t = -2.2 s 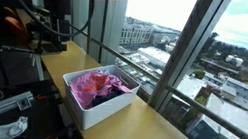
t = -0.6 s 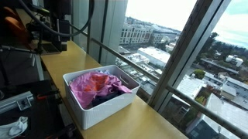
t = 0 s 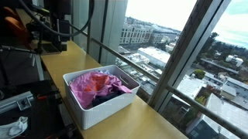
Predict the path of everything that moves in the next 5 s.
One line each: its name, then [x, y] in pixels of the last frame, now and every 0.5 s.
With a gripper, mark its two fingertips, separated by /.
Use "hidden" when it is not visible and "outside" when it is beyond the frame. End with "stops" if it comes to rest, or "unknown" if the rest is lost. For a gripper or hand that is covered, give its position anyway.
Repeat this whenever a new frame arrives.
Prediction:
pink and red garment: [98, 86] [98, 86] [98, 86] [98, 86] [98, 86] [98, 86] [98, 86] [98, 86] [98, 88] [99, 90] [101, 91]
gripper: [63, 50]/[58, 42] [63, 50]/[58, 42] [63, 50]/[58, 42] [63, 50]/[58, 42] [63, 50]/[58, 42] [64, 50]/[58, 42] [84, 57]/[75, 49] [97, 69]/[87, 64] [104, 85]/[94, 81] [107, 96]/[98, 91] [105, 102]/[97, 96]

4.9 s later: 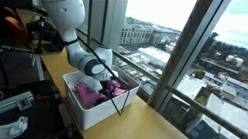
pink and red garment: [101, 92] [101, 91] [100, 89] [102, 79] [104, 48] [94, 34] [81, 28] [74, 30] [73, 38] [73, 50] [71, 63]
dark navy garment: [105, 98] [105, 98] [105, 97] [105, 92] [104, 76] [100, 67] [96, 62] [95, 62] [97, 67] [101, 71] [104, 74]
purple checked cloth: hidden [91, 86] [90, 85] [89, 86] [86, 84] [86, 83] [87, 82] stops
gripper: [106, 102]/[97, 95] [104, 101]/[99, 97] [100, 94]/[100, 94] [103, 76]/[103, 76] [106, 42]/[106, 42] [90, 9]/[90, 9] [75, 18]/[75, 18] [72, 22]/[72, 22] [73, 34]/[73, 34] [77, 42]/[75, 41] [86, 46]/[79, 41]

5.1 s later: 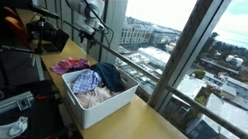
dark navy garment: [105, 75] [105, 75] [106, 76] [107, 77] [107, 78] [107, 78] [107, 77] [107, 75] [102, 69] [99, 66] [96, 65]
purple checked cloth: [86, 81] [86, 81] [86, 82] [86, 84] [85, 86] [86, 86] [88, 80] [91, 69] [87, 42] [77, 17] [76, 26]
pale pink printed shirt: [94, 96] [94, 96] [94, 96] [94, 96] [94, 97] [94, 97] [95, 93] [96, 87] [91, 63] [83, 42] [83, 46]
gripper: [90, 49]/[82, 43] [102, 64]/[92, 59] [102, 81]/[91, 75] [97, 90]/[87, 84] [94, 99]/[84, 92] [92, 98]/[87, 95] [91, 91]/[91, 91] [95, 71]/[95, 71] [91, 41]/[91, 41] [81, 15]/[81, 15] [78, 16]/[78, 16]

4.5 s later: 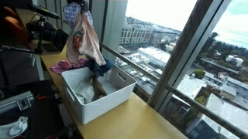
dark navy garment: [99, 66] [96, 65] [93, 65] stops
purple checked cloth: [77, 16] [76, 26] [74, 35] [74, 44] [75, 55] [76, 62] stops
pale pink printed shirt: [83, 42] [83, 46] [82, 50] [82, 55] [83, 61] [84, 65] stops
gripper: [81, 16]/[81, 16] [78, 15]/[78, 15] [78, 30]/[78, 30] [80, 37]/[80, 37] [85, 55]/[85, 55] [84, 65]/[84, 65] [86, 66]/[82, 63] [96, 60]/[88, 54] [104, 65]/[96, 59] [106, 79]/[98, 72] [102, 92]/[94, 85]

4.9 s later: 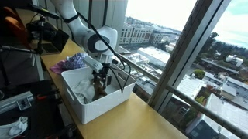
white cloth: [85, 92] [85, 92] [86, 92] [86, 93] [86, 92] [89, 88] [89, 72] [88, 55] [87, 45] [83, 51] [76, 59]
brown plush toy: [99, 89] [98, 90] [98, 91] [98, 91] [98, 90] [100, 82] [99, 62] [98, 41] [96, 29] [92, 41] [87, 54]
gripper: [104, 89]/[96, 82] [98, 99]/[90, 92] [96, 104]/[89, 96] [94, 102]/[91, 98] [93, 99]/[92, 98] [99, 89]/[97, 88] [105, 72]/[104, 71] [104, 43]/[102, 42] [92, 32]/[90, 32] [89, 45]/[87, 44] [82, 61]/[81, 60]

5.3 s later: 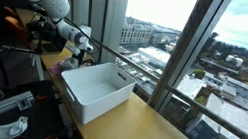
gripper: [78, 67]/[77, 66] [79, 67]/[77, 66] [82, 67]/[77, 63] [83, 63]/[77, 58] [83, 59]/[76, 54] [84, 52]/[76, 48] [84, 51]/[76, 47] [84, 51]/[76, 47] [84, 52]/[75, 48] [69, 61]/[62, 58] [67, 64]/[62, 62]

